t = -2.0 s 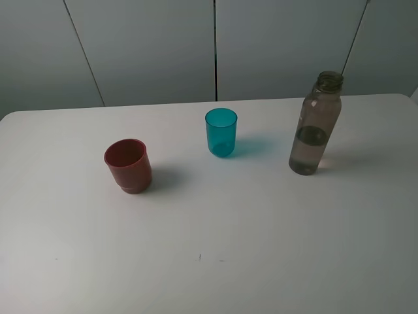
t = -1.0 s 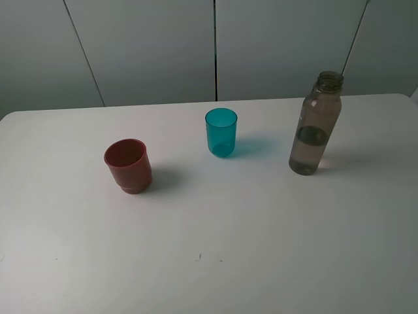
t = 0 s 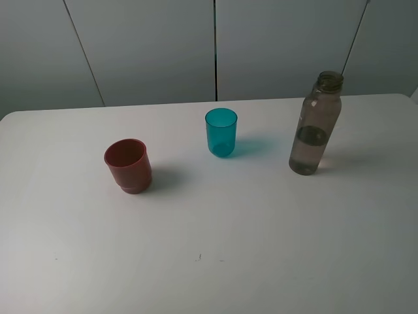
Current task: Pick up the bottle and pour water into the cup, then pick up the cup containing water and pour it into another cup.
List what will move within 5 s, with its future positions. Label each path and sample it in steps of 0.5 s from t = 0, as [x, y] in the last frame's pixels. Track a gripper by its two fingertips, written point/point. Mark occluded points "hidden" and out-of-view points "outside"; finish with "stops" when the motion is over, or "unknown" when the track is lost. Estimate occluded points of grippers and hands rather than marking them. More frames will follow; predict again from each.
black robot gripper: outside outside outside [302, 135]/[306, 132] [301, 151]/[305, 149] [299, 167]/[304, 164] [298, 163]/[311, 160] [294, 150]/[322, 146] [292, 147]/[326, 143] [291, 145]/[326, 141] [289, 143]/[325, 139]

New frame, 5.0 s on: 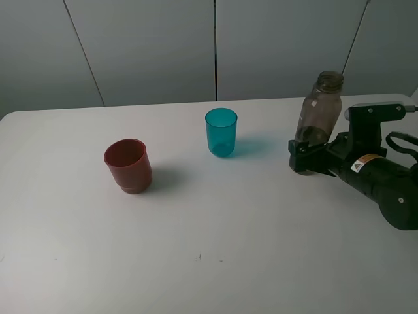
smoky transparent bottle: [315, 125] [315, 125] [315, 125] [315, 125] [315, 125] [315, 121] [308, 104] [287, 75] [267, 61] [257, 68] [255, 78]
black robot gripper: [289, 143]/[325, 139] [284, 138]/[322, 133] [285, 133]/[323, 130] [284, 127]/[323, 124] [286, 126]/[322, 122] [290, 123]/[321, 119] [283, 109]/[314, 104] [264, 85]/[296, 78] [248, 76]/[278, 63] [244, 83]/[267, 63] [246, 93]/[261, 67]

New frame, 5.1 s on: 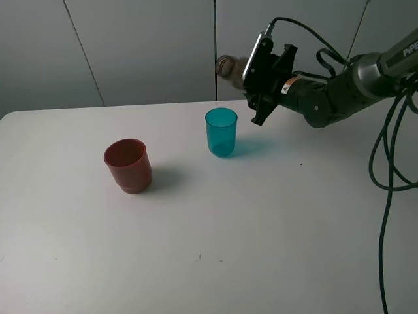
black robot gripper: [246, 95]/[260, 68] [251, 96]/[262, 67] [254, 97]/[262, 68] [256, 98]/[261, 68] [258, 99]/[260, 68] [261, 98]/[260, 68] [263, 98]/[259, 68] [265, 98]/[258, 68] [267, 97]/[257, 67] stops

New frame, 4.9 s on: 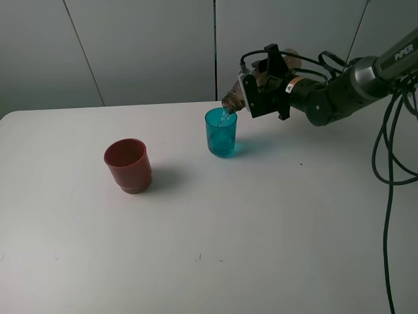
smoky transparent bottle: [262, 80] [262, 79] [261, 78] [260, 78] [260, 75] [261, 66] [271, 60] [293, 64] [303, 74] [313, 84] [314, 89]
black robot gripper: [269, 95]/[256, 66] [270, 94]/[255, 65] [270, 93]/[253, 64] [269, 92]/[251, 64] [266, 89]/[255, 62] [257, 82]/[264, 56] [257, 75]/[280, 57] [272, 75]/[303, 70] [281, 82]/[311, 78] [290, 90]/[318, 87] [291, 95]/[320, 91]

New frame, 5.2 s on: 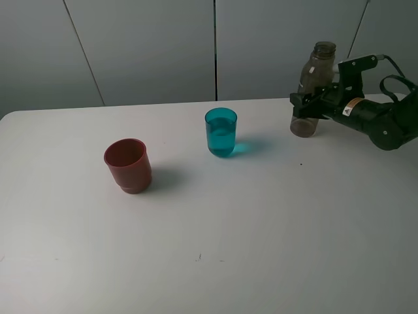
black robot gripper: [291, 97]/[319, 93] [287, 97]/[323, 92] [286, 102]/[322, 94] [280, 121]/[315, 107] [271, 143]/[305, 121] [237, 154]/[271, 133] [225, 151]/[259, 130] [216, 149]/[249, 128] [208, 145]/[242, 125] [206, 142]/[240, 123] [204, 145]/[238, 125]

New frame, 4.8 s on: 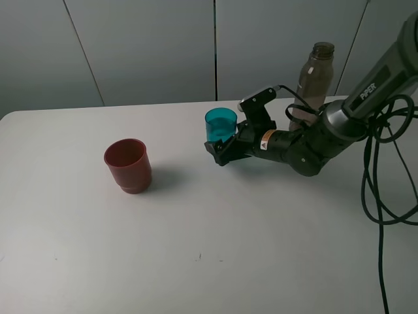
teal transparent cup: [221, 132] [221, 132] [221, 132] [221, 132] [221, 132] [221, 131] [220, 129] [218, 123] [204, 104] [177, 89] [163, 88]
black robot gripper: [205, 144]/[239, 124] [203, 141]/[237, 122] [201, 138]/[236, 120] [200, 139]/[236, 120] [199, 139]/[235, 121] [200, 138]/[232, 122] [202, 135]/[231, 121] [200, 130]/[229, 116] [185, 115]/[214, 99] [159, 103]/[188, 85] [147, 102]/[175, 84]

